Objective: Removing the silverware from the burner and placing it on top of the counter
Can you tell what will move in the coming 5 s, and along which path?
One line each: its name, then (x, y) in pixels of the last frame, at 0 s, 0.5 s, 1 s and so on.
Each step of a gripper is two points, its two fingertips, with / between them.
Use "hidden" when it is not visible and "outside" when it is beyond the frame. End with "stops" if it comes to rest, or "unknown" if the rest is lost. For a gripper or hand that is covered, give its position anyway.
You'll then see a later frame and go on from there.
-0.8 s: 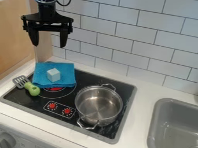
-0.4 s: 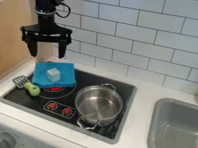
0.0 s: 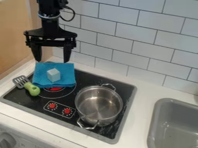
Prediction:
silver pot: (99, 106) (99, 106) (99, 106) (99, 106) (101, 106) (103, 105) (105, 98) (113, 86) (128, 77) (139, 83) (146, 88)
black robot gripper: (39, 61)/(66, 62) (51, 75)/(76, 77) (62, 89)/(87, 91) (70, 100)/(94, 104) (76, 103)/(89, 105) (79, 104)/(86, 104) (80, 98)/(87, 98) (89, 86)/(95, 86) (105, 78)/(110, 78) (117, 84)/(122, 84) (124, 87)/(129, 88)

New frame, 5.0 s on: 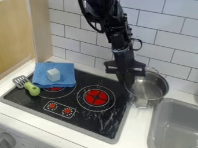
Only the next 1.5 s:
black robot gripper: (124, 87)/(129, 88) (124, 88)/(130, 89) (121, 88)/(134, 89) (119, 88)/(138, 90)

